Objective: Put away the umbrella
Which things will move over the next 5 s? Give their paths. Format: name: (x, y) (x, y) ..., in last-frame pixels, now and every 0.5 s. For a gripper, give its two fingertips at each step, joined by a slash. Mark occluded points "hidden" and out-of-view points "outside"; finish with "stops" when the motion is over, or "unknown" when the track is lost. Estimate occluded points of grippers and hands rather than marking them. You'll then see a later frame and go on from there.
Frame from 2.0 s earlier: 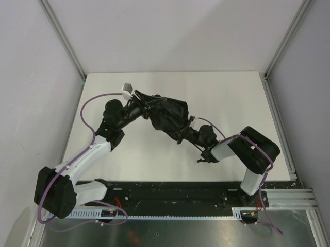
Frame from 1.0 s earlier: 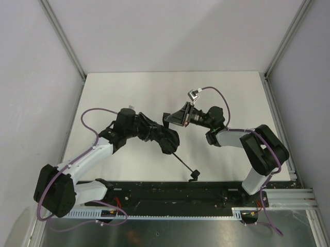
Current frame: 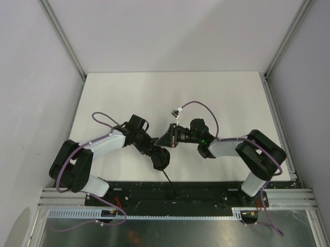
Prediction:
black folding umbrella: (158, 155) (159, 147) (160, 139) (160, 134) (159, 134) (159, 134) (159, 134) (159, 134) (158, 132) (157, 129) (159, 127)
robot's left gripper: (151, 151)/(156, 146) (150, 140)/(154, 136) (154, 125)/(158, 120) (155, 122)/(160, 117) (156, 120)/(160, 115) (155, 120)/(159, 115) (154, 122)/(158, 117) (152, 124)/(156, 118) (152, 123)/(160, 111) (155, 118)/(161, 107) (157, 109)/(159, 105)
robot's right gripper: (154, 143)/(154, 143) (174, 136)/(174, 136) (174, 134)/(185, 131) (166, 119)/(175, 115) (151, 127)/(160, 124) (146, 133)/(158, 125) (147, 135)/(157, 126) (151, 133)/(154, 129) (148, 129)/(151, 127) (146, 124)/(147, 124) (147, 120)/(147, 121)

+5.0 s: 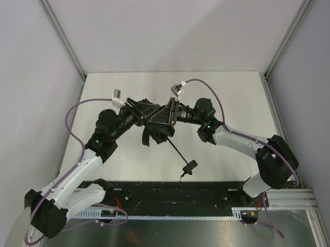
black folding umbrella: (159, 127) (159, 123) (157, 107) (156, 101) (155, 99) (156, 101) (159, 107) (161, 119) (162, 128) (162, 128) (160, 131)
robot's left gripper: (157, 109)/(159, 105) (155, 104)/(156, 101) (148, 89)/(147, 87) (146, 81)/(145, 81) (145, 78)/(143, 78) (145, 78)/(143, 77) (150, 80)/(147, 79) (157, 104)/(155, 100) (154, 112)/(155, 108) stops
robot's right gripper: (147, 120)/(148, 121) (171, 114)/(177, 113) (178, 112)/(183, 122) (155, 115)/(153, 127) (154, 124)/(153, 133) (154, 122)/(153, 129) (150, 122)/(150, 122) (167, 101)/(167, 101) (168, 104)/(168, 104) (164, 105)/(164, 105) (154, 111)/(154, 111)

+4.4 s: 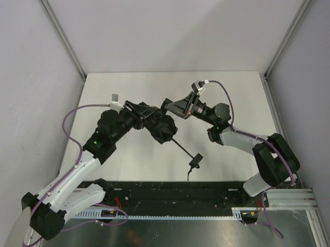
black folding umbrella: (162, 128) (160, 131) (158, 133) (156, 138) (155, 140) (152, 143) (151, 140) (149, 124) (152, 131) (159, 146) (160, 140)
robot's left gripper: (154, 113)/(156, 107) (153, 112)/(156, 106) (153, 113)/(156, 107) (151, 124)/(156, 118) (151, 126)/(156, 120) (151, 132)/(156, 126) (145, 130)/(149, 124) (134, 105)/(140, 102) (153, 104)/(161, 107) (160, 132)/(167, 135) (164, 127)/(168, 129)
robot's right gripper: (166, 105)/(166, 105) (154, 110)/(154, 110) (150, 115)/(150, 115) (145, 129)/(145, 129) (145, 133)/(145, 133) (145, 139)/(145, 139) (139, 155)/(140, 152) (157, 147)/(161, 134) (177, 133)/(186, 126) (180, 142)/(188, 137) (167, 151)/(174, 143)

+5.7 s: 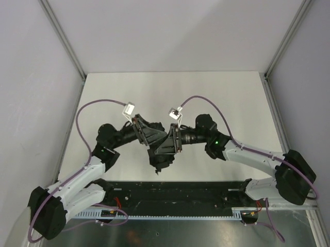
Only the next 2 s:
black folding umbrella: (160, 147) (175, 132) (216, 100) (227, 99) (227, 99)
robot's left gripper: (165, 129)/(167, 134) (151, 114)/(158, 120) (153, 118)/(163, 123) (156, 121)/(164, 127) (154, 120)/(163, 126)
robot's right gripper: (155, 151)/(155, 150) (171, 134)/(172, 134) (211, 101)/(212, 103) (221, 94)/(227, 104) (233, 106)/(248, 114)

